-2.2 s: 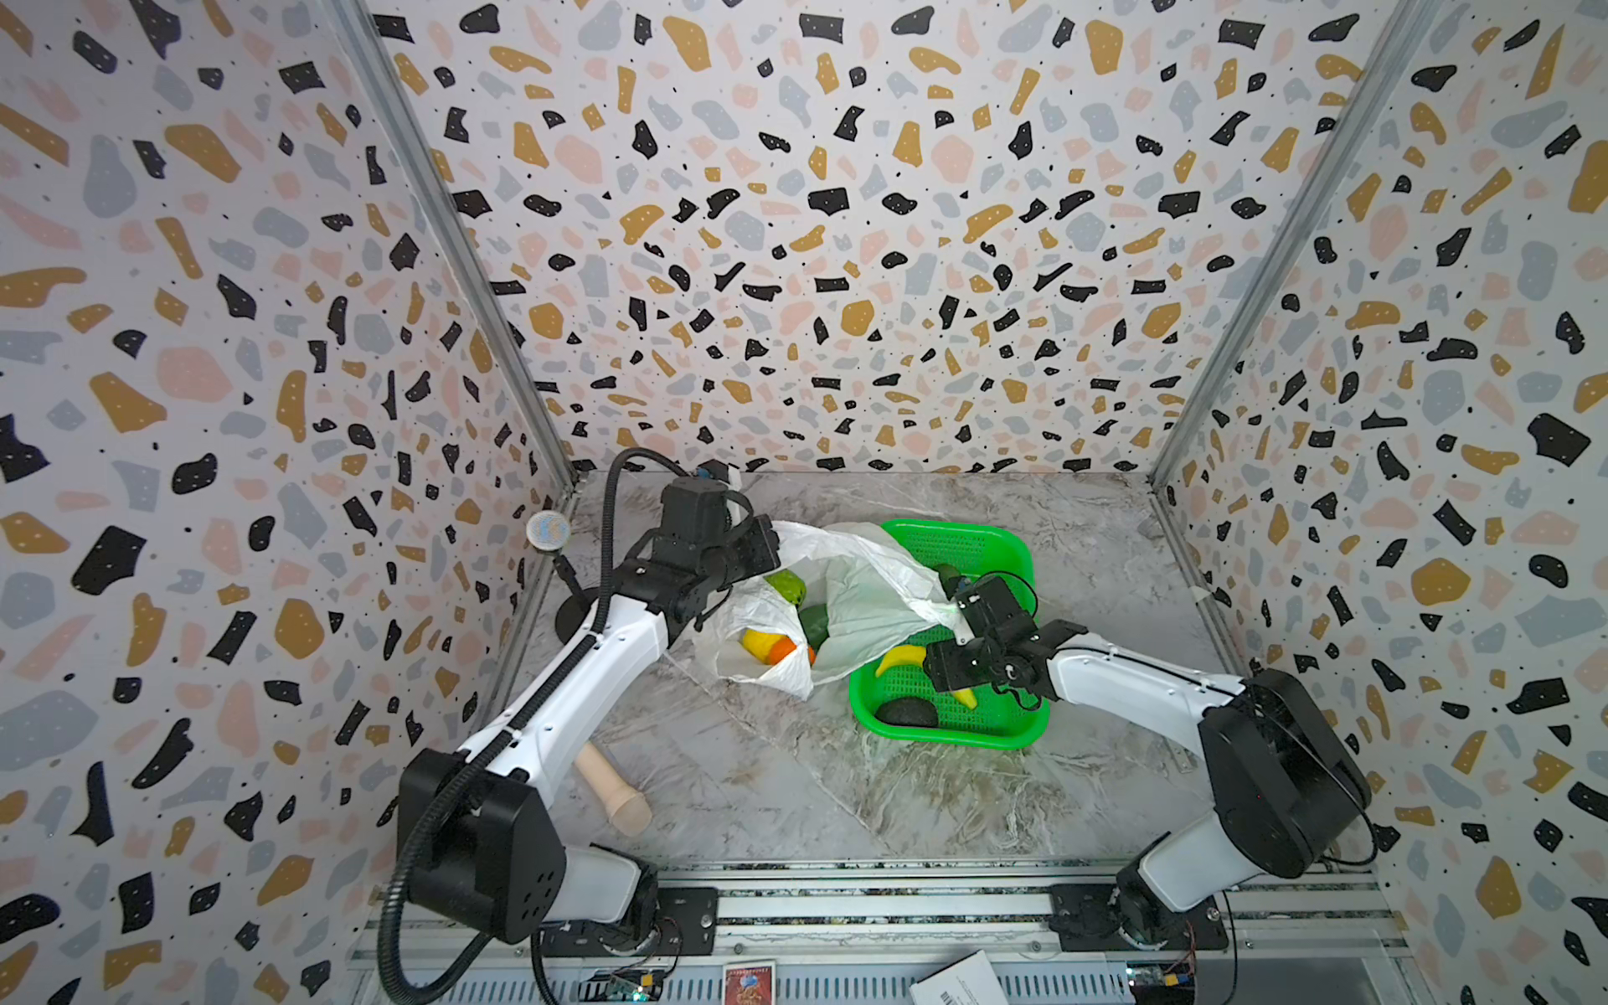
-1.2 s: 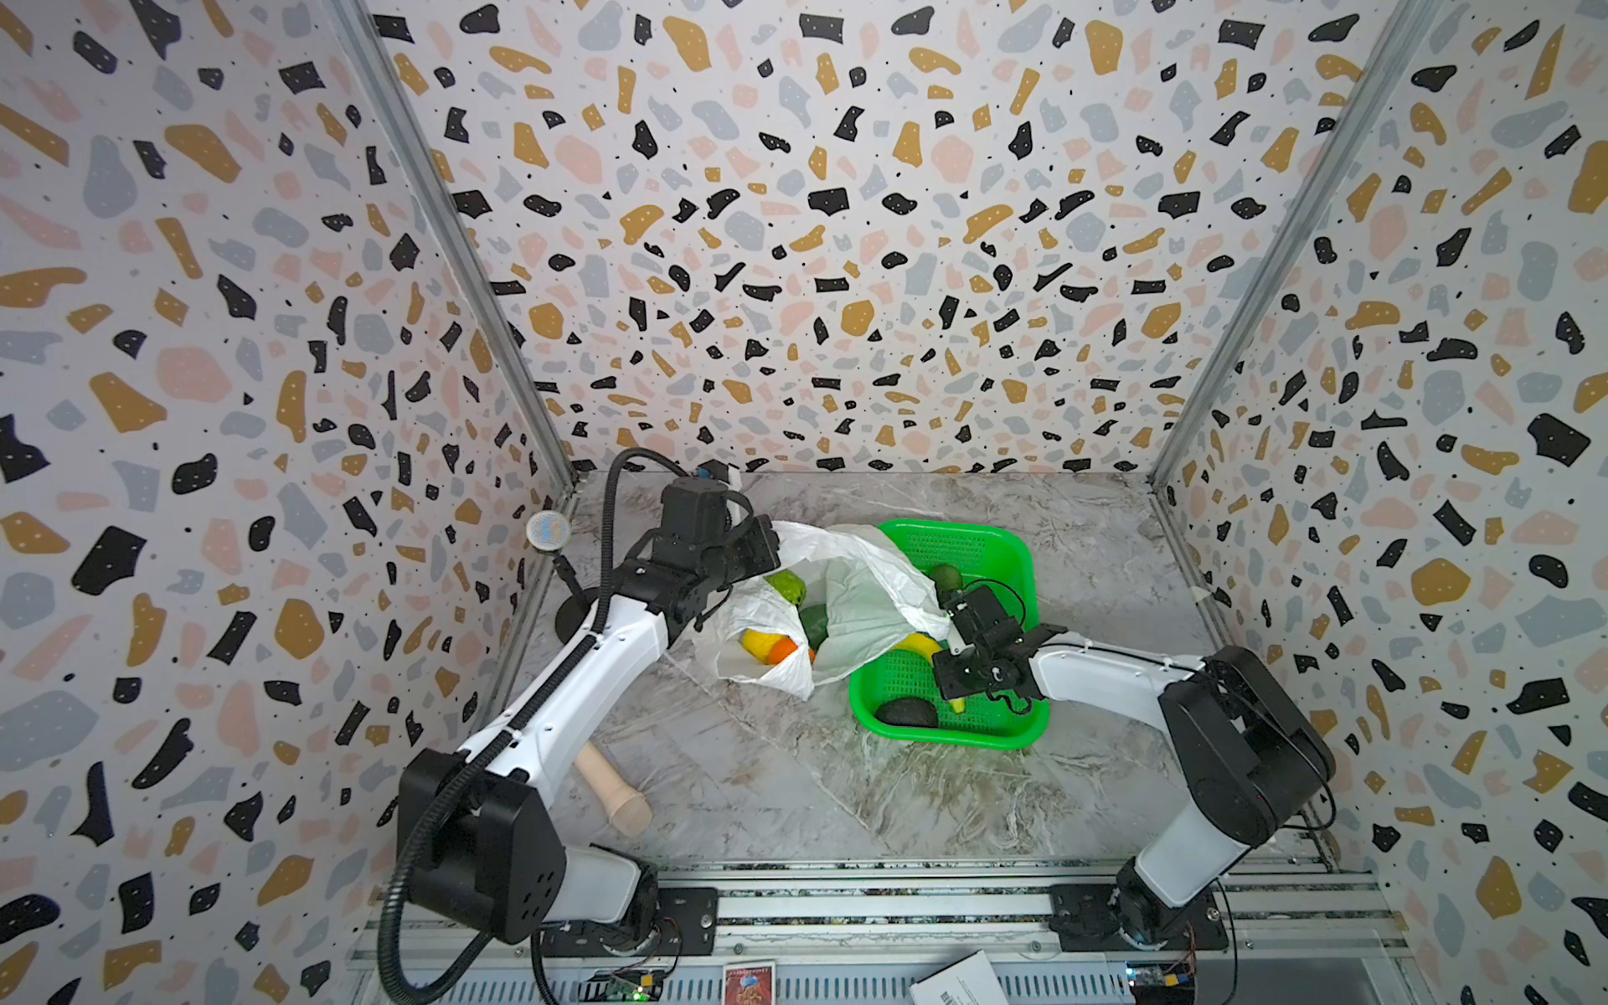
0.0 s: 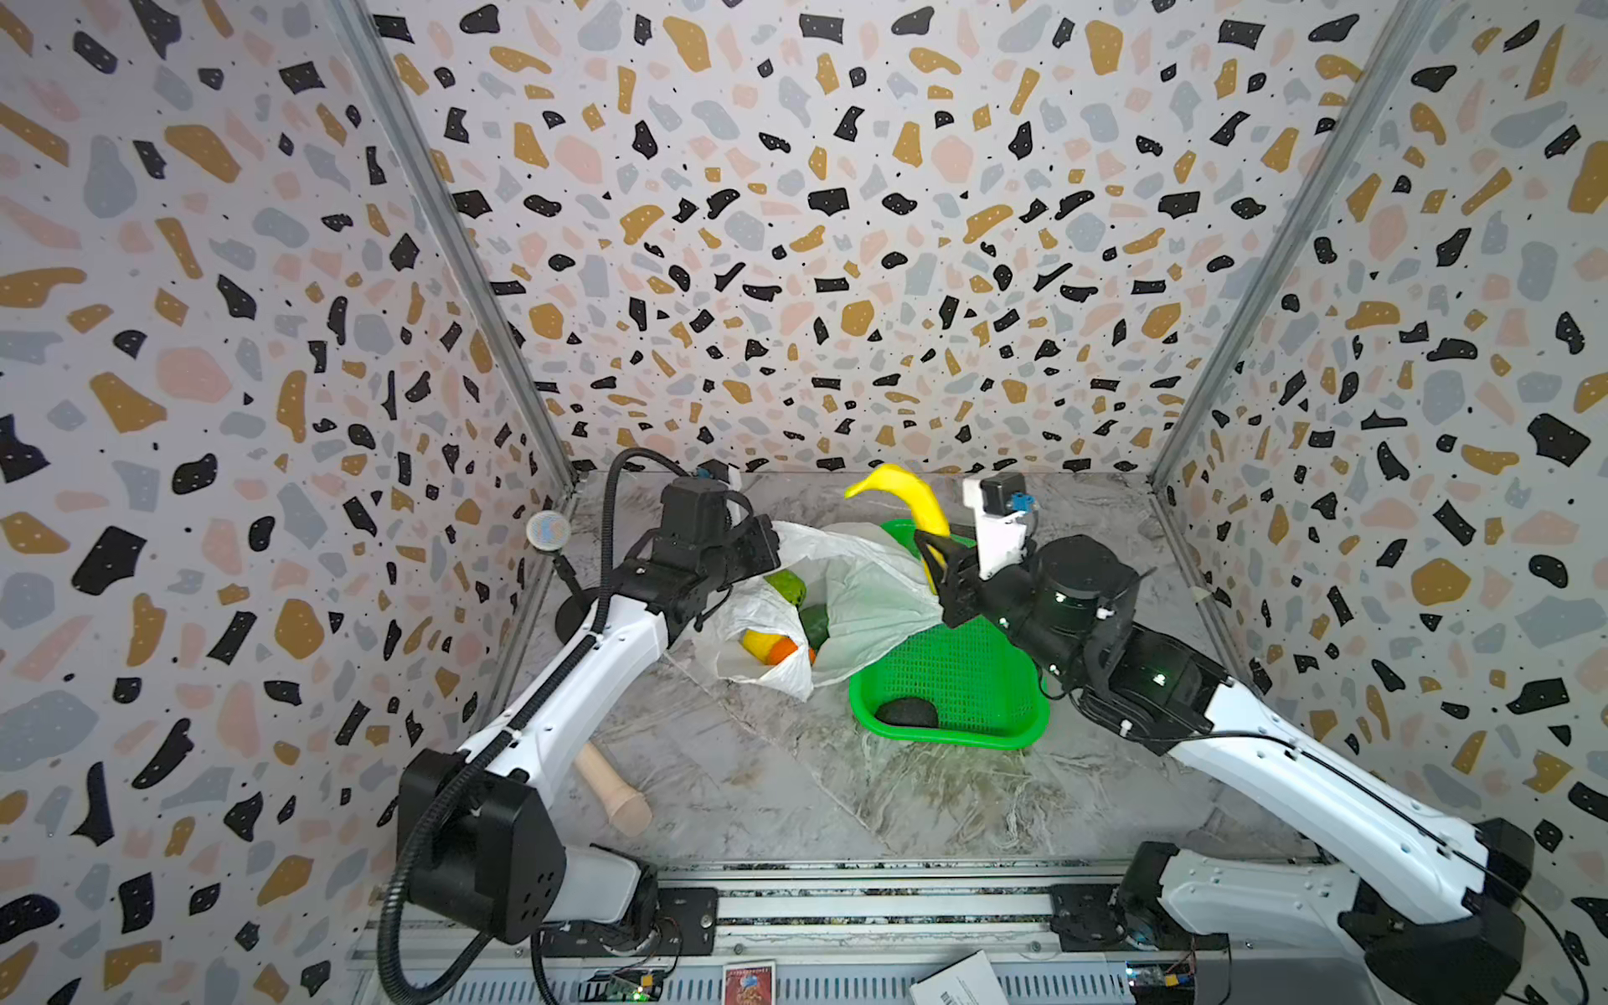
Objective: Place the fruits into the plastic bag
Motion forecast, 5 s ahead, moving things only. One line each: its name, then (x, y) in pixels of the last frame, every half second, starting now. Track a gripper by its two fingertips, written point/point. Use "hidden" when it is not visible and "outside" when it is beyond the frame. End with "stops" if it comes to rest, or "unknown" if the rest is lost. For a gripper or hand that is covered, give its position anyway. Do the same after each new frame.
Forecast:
yellow banana: (912, 502) (842, 558) (832, 598) (832, 621) stops
black avocado: (907, 711) (907, 711) (907, 711) (907, 711) (907, 711) (907, 711) (907, 709) (917, 709) (960, 612) (880, 585) (820, 623)
robot's right gripper: (917, 534)/(932, 528) (837, 603)/(850, 596) (837, 619)/(866, 605) (868, 582)/(903, 565) (1052, 538)/(1095, 552) (907, 681)/(950, 675) (875, 721)/(917, 701) (895, 704)/(935, 686) (961, 594)/(1004, 590) (845, 574)/(882, 540) (802, 606)/(837, 585)

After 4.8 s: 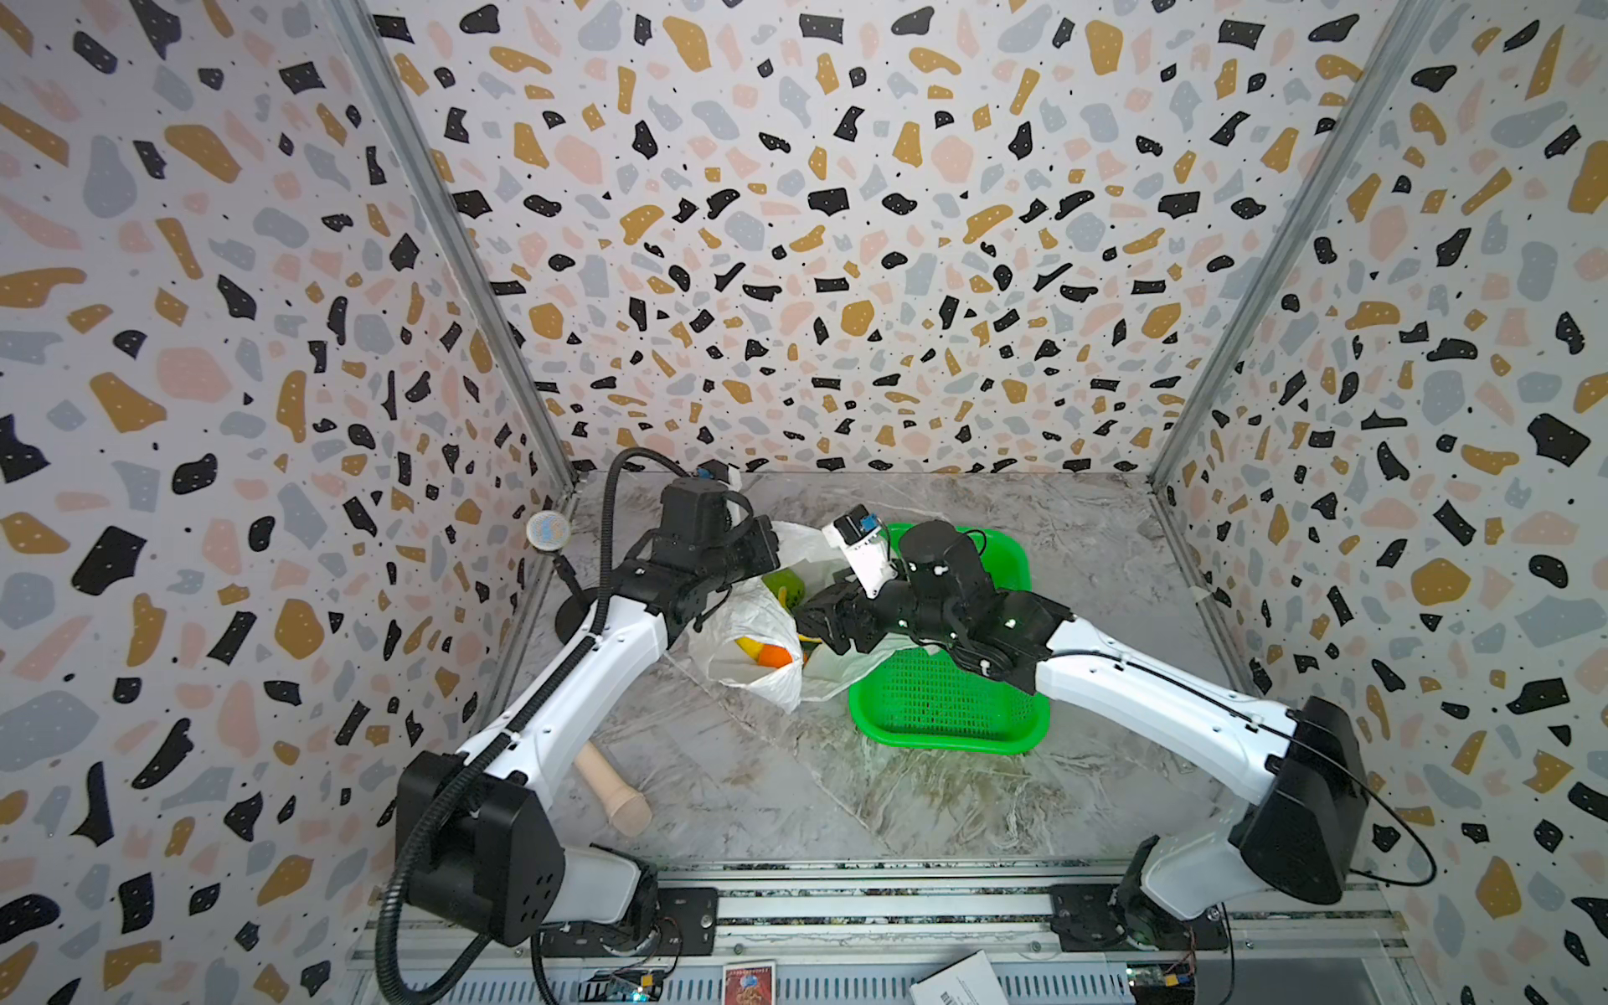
black avocado: (817, 618) (827, 633) (807, 671) (807, 671) (807, 671) (807, 671) (807, 670) (810, 668) stops
olive green round fruit: hidden hidden hidden (945, 585) (946, 588) (942, 586) (935, 541) (860, 539) (834, 554) (801, 570) (799, 573)
robot's right gripper: (798, 610)/(833, 581) (794, 600)/(836, 577) (824, 562)/(872, 534) (945, 544)/(990, 552) (933, 576)/(967, 583) (923, 583)/(944, 586) (943, 509)/(968, 507) (827, 577)/(847, 564) (812, 557)/(845, 548) (859, 532)/(902, 521) (955, 562)/(994, 573)

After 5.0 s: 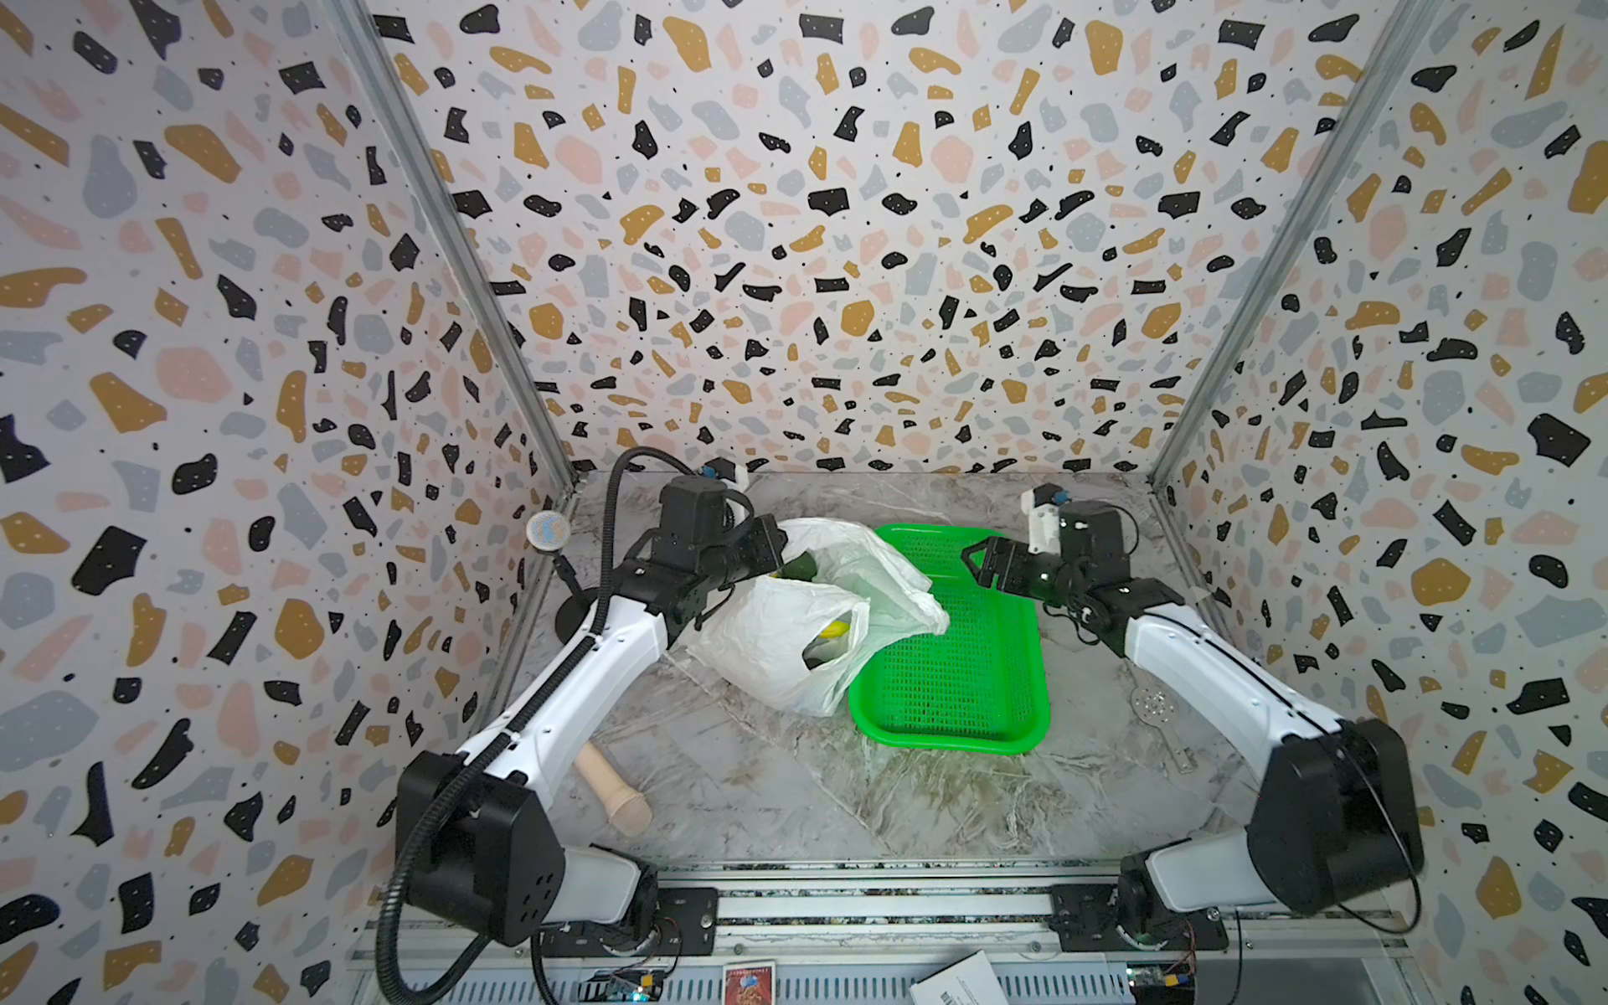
orange fruit: hidden hidden hidden hidden hidden hidden (925, 487) (872, 528) hidden hidden hidden
robot's right gripper: (961, 554)/(1000, 565) (877, 599)/(914, 602) (871, 602)/(912, 597) (899, 602)/(941, 601) (881, 585)/(922, 583) (901, 587)/(919, 585) (949, 497)/(977, 493) (824, 566)/(846, 556) (804, 556)/(843, 544) (839, 602)/(873, 580) (839, 641)/(872, 622)

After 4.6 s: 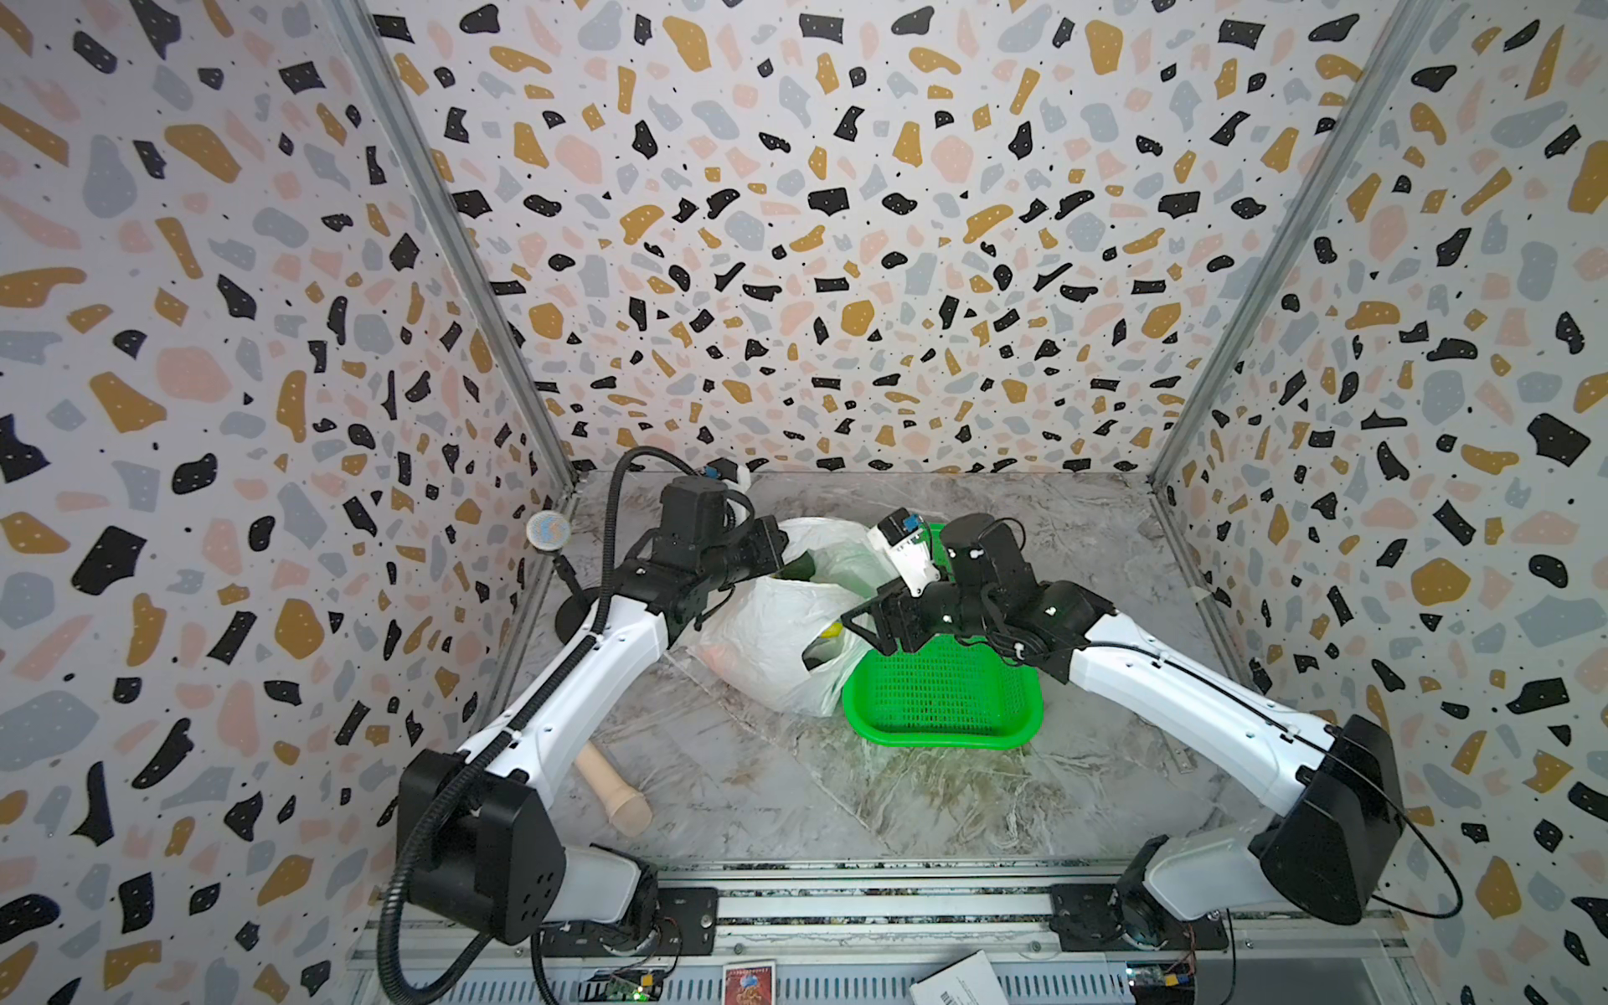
yellow-red mango: hidden hidden hidden (769, 648) (779, 660) (795, 666) stops
robot's left gripper: (790, 537)/(790, 537) (790, 537)/(790, 537) (784, 539)/(784, 539) (746, 525)/(746, 525) (730, 537)/(745, 530) (662, 513)/(724, 486) (710, 495)/(764, 474) (606, 512)/(675, 483) (557, 644)/(618, 607) (571, 638)/(628, 608) (584, 625)/(646, 603)
robot's right gripper: (842, 621)/(875, 598) (838, 640)/(869, 623) (842, 593)/(842, 593) (845, 485)/(845, 485) (857, 545)/(857, 545) (909, 526)/(935, 525) (957, 499)/(989, 499) (1083, 541)/(1147, 558) (1086, 644)/(1153, 661) (1057, 628)/(1122, 632) (1052, 617)/(1115, 617)

